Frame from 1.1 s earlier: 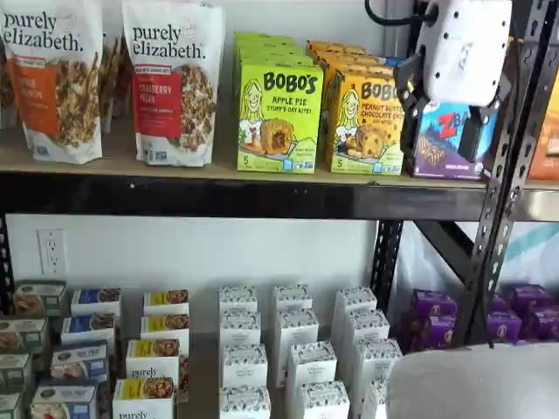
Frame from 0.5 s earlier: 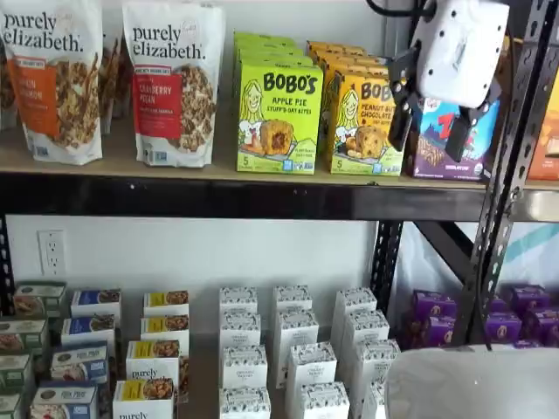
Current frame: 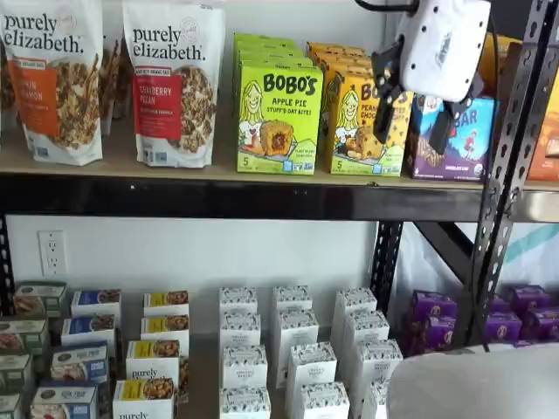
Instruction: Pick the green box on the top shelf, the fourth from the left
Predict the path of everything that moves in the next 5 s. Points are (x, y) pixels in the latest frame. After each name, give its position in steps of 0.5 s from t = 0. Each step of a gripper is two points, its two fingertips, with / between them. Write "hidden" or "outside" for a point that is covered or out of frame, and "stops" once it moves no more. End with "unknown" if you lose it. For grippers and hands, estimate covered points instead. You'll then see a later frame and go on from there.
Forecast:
robot gripper: (380, 143)/(438, 154) (361, 122)/(417, 134) (342, 108)/(398, 123) (330, 100)/(385, 115) (323, 93)/(377, 110) (325, 93)/(379, 108) (322, 92)/(376, 107) (308, 87)/(362, 103) (291, 79)/(344, 94) (283, 74)/(336, 89) (278, 71)/(330, 85)

